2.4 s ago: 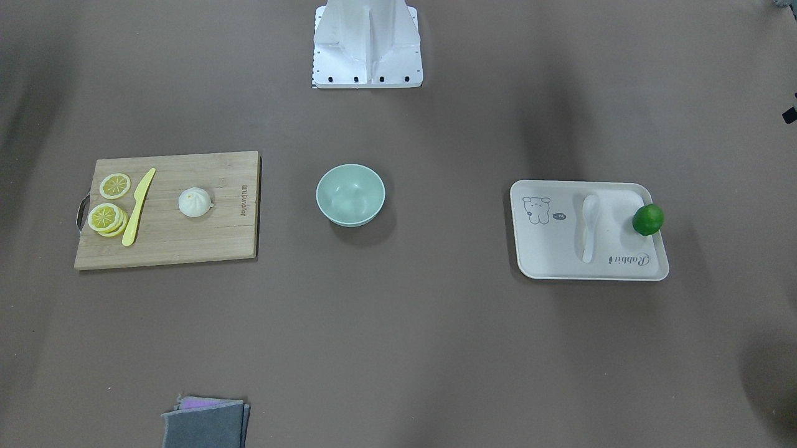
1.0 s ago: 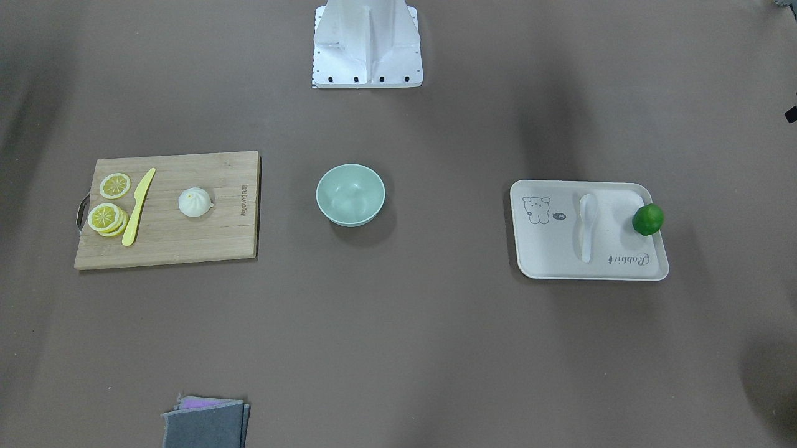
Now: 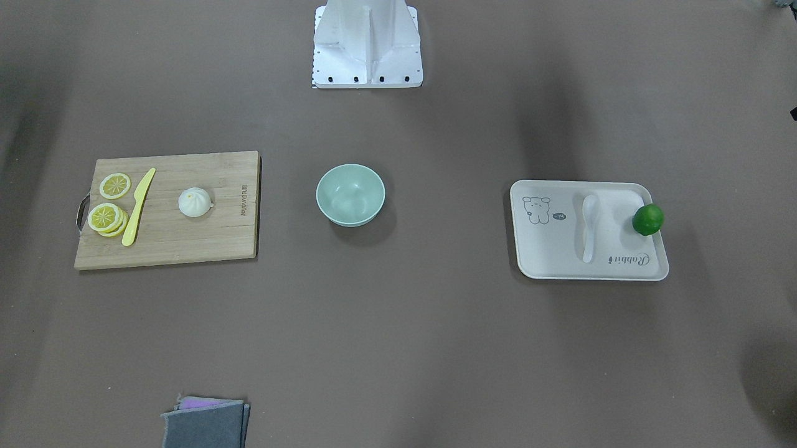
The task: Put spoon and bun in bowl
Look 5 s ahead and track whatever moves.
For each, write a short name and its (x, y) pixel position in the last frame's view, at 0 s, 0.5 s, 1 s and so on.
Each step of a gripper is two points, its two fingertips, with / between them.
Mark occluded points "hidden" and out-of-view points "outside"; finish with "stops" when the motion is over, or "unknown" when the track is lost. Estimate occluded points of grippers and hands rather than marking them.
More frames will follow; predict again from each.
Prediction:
white ceramic spoon: (589, 225) (589, 225) (589, 225) (589, 225) (589, 225) (589, 225) (589, 225) (586, 225) (566, 222) (514, 214) (461, 206)
robot's left gripper: outside/(795, 116) outside/(796, 111) outside/(780, 121) (755, 165)/(710, 155) (676, 209)/(631, 201) (630, 230)/(591, 221) (603, 243)/(568, 234) (597, 242)/(573, 236) (586, 239)/(579, 237) (559, 231)/(551, 229) (459, 215)/(451, 212)
robot's right gripper: outside outside outside outside (41, 162)/outside (121, 178)/(74, 190) (161, 183)/(115, 196) (167, 183)/(121, 196) (172, 182)/(126, 195) (184, 183)/(139, 195) (206, 187)/(162, 198)

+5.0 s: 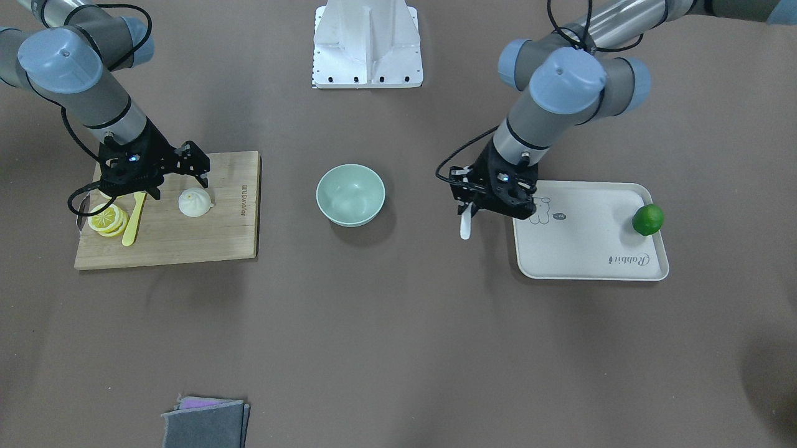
white ceramic spoon: (468, 207) (396, 196) (358, 194) (343, 197) (348, 214) stops
white steamed bun: (194, 202) (194, 202) (196, 202) (200, 203) (220, 199) (273, 187) (331, 179) (358, 179) (352, 185) (347, 191) (346, 192)
robot's left gripper: (468, 217)/(461, 215) (387, 200)/(379, 198) (355, 206)/(347, 205) (341, 210)/(334, 208) (353, 209)/(326, 201) (500, 188)/(457, 173) (630, 179)/(587, 161) (657, 176)/(614, 158) (662, 179)/(619, 162) (711, 183)/(665, 165) outside/(763, 155)
robot's right gripper: (205, 186)/(161, 197) (212, 193)/(170, 203) (218, 200)/(179, 209) (210, 204)/(192, 209) (211, 203)/(203, 205) (271, 190)/(263, 192) (348, 174)/(342, 175) (366, 180)/(360, 182) (374, 172)/(339, 179) (304, 169)/(260, 177) (144, 188)/(94, 200)

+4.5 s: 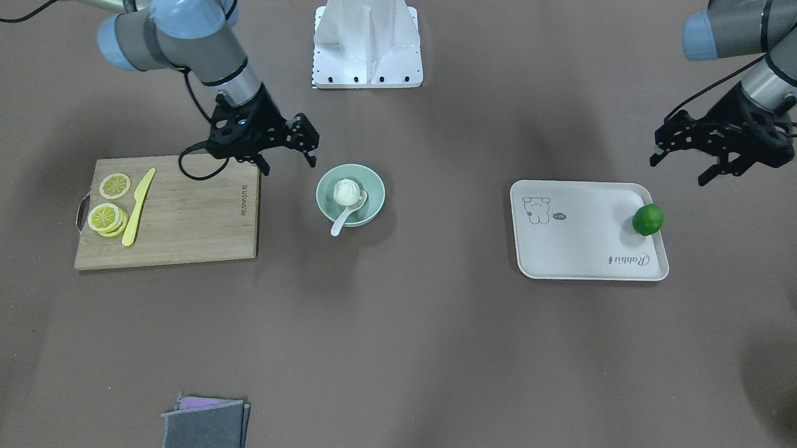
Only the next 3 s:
robot's left gripper: (717, 183)/(671, 166) outside/(767, 154) outside/(794, 135) outside outside outside outside/(793, 116)
robot's right gripper: (298, 170)/(254, 178) (132, 188)/(82, 200) outside outside outside outside outside

